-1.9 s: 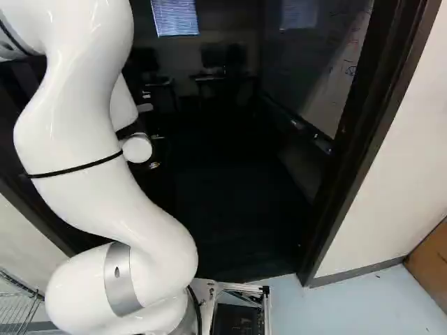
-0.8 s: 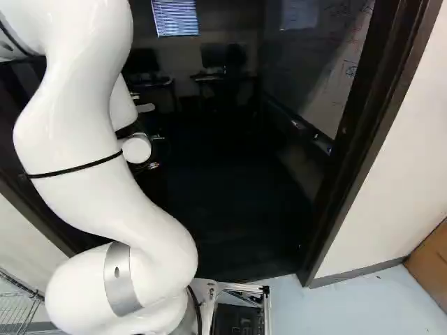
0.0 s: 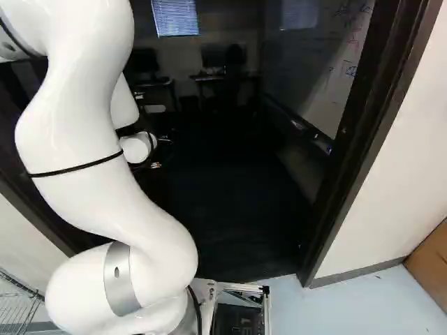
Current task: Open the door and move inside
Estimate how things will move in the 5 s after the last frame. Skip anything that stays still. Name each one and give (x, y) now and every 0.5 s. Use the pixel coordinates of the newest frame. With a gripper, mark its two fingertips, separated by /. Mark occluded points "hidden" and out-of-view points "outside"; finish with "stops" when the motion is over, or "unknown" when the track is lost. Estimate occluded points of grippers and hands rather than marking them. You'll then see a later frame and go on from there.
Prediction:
black robot gripper: (149, 125)/(173, 130) (154, 124)/(180, 129) (164, 124)/(189, 128) (174, 124)/(199, 128) (183, 124)/(208, 129) (190, 126)/(216, 131) (196, 129)/(222, 134) (201, 133)/(228, 138) stops

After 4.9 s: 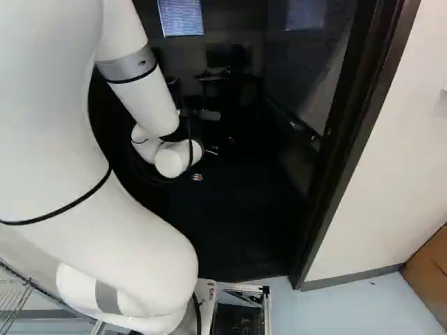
dark wooden door: (101, 131) (104, 136) (108, 147) (102, 161) (96, 174) (88, 186) (81, 198) (73, 211) (58, 226) (46, 242) (39, 256)

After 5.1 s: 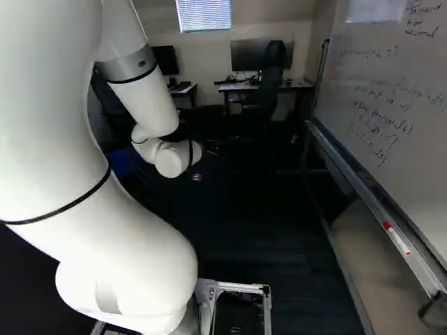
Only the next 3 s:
dark wooden door: (38, 259) (33, 271) (31, 276) (30, 281) stops
black robot gripper: (203, 134)/(230, 139) (203, 134)/(230, 139) (203, 134)/(230, 139) (203, 134)/(230, 139) (202, 137)/(230, 142) (200, 143)/(229, 149) (198, 149)/(227, 155)

